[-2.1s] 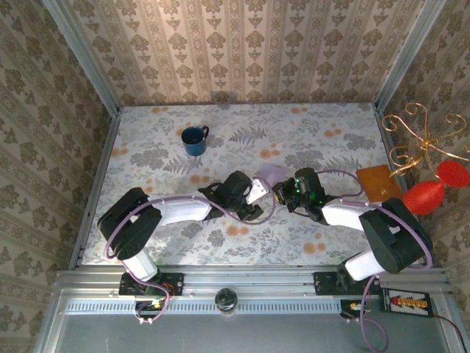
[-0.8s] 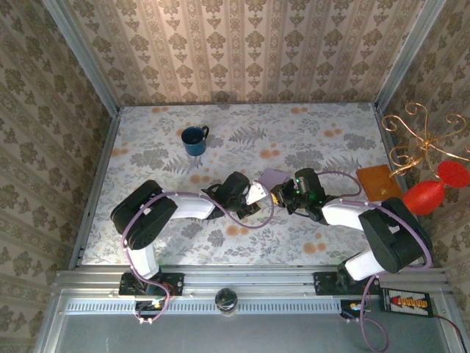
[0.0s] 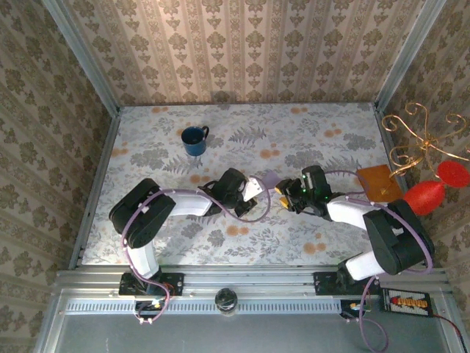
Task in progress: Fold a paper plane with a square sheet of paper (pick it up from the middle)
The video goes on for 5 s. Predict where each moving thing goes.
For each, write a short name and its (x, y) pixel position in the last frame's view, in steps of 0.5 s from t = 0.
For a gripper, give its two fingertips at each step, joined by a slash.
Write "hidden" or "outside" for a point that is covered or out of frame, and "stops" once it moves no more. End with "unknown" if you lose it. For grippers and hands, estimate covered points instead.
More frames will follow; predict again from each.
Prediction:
robot's right gripper: (278, 188)/(282, 197) (279, 184)/(290, 195) (275, 189)/(289, 197) (269, 187)/(284, 192) stops

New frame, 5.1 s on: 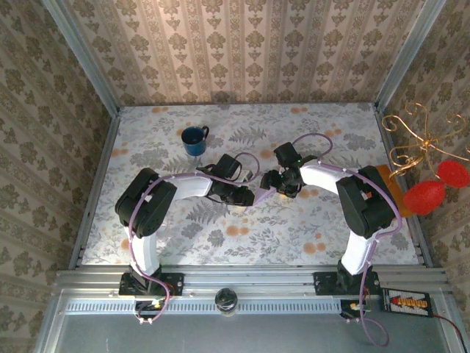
robot's right gripper: (266, 188)/(282, 193) (266, 188)/(282, 193) (269, 187)/(285, 193) (262, 188)/(267, 190) stops

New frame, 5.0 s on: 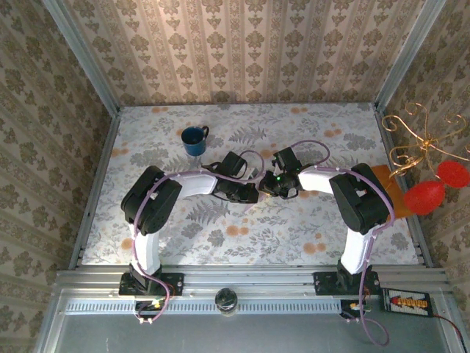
robot's left gripper: (257, 201)/(258, 201) (257, 202)/(257, 202) (256, 203)/(256, 203) (255, 203)/(255, 203) (248, 211)/(248, 211) (236, 221)/(236, 221) (247, 206)/(247, 205) (245, 209)/(245, 209) stops
robot's right gripper: (261, 189)/(263, 190) (261, 190)/(263, 190) (261, 190)/(262, 190) (261, 190)/(262, 190) (260, 190)/(261, 190) (259, 191)/(260, 191) (253, 196)/(254, 197) (258, 195)/(260, 196) (265, 192)/(267, 193) (270, 179)/(282, 182) (263, 189)/(280, 192)

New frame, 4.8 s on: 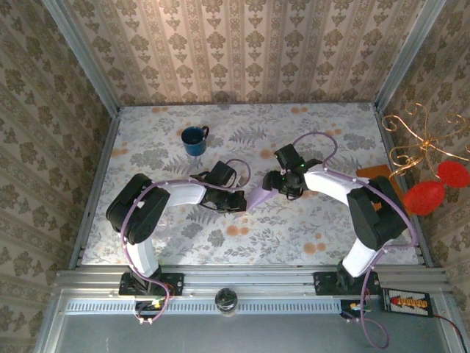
robot's left gripper: (245, 209)/(245, 209) (245, 209)/(246, 209) (251, 200)/(253, 200) (252, 203)/(253, 202) stops
robot's right gripper: (268, 186)/(285, 189) (265, 190)/(280, 192) (267, 191)/(280, 193) (269, 191)/(280, 193) (272, 191)/(280, 193) (274, 192)/(280, 193) (275, 192)/(280, 193) (278, 191)/(282, 192) (278, 191)/(283, 192) (284, 182)/(289, 184) (262, 192)/(262, 192)

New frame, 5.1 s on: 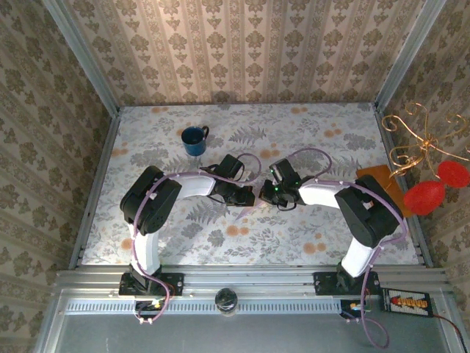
purple folded paper: (259, 197) (260, 197) (260, 197) (261, 197) (260, 198) (259, 200) (259, 200) (259, 201) (251, 196) (235, 187) (239, 194)
robot's left gripper: (253, 206)/(253, 206) (254, 206)/(254, 206) (254, 206)/(254, 206) (251, 193)/(256, 193) (203, 186)/(217, 181) (190, 190)/(208, 186) (189, 193)/(208, 189) (189, 193)/(208, 189) (186, 192)/(205, 187) (184, 190)/(204, 183) (194, 194)/(214, 189)
robot's right gripper: (263, 195)/(263, 195) (271, 193)/(271, 193) (287, 183)/(287, 183) (290, 174)/(295, 177) (264, 183)/(281, 189) (251, 197)/(270, 201) (262, 198)/(274, 202) (265, 200)/(272, 202) (266, 191)/(266, 192) (237, 183)/(237, 183) (249, 193)/(250, 194)

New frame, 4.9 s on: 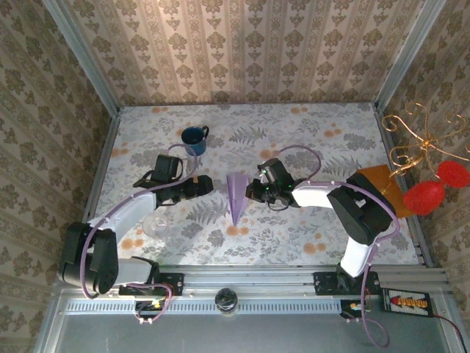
robot's left gripper: (191, 192)/(211, 186) (214, 196)/(231, 192) (220, 192)/(233, 190) (224, 189)/(227, 188) (227, 190)/(228, 190) stops
robot's right gripper: (247, 192)/(247, 192) (251, 193)/(252, 193) (251, 193)/(252, 194) (252, 194)/(253, 195) (252, 194)/(253, 194) (254, 191)/(256, 191) (245, 190)/(258, 192) (234, 200)/(251, 200) (230, 202)/(248, 201) (236, 201)/(245, 200) (238, 203)/(245, 204)

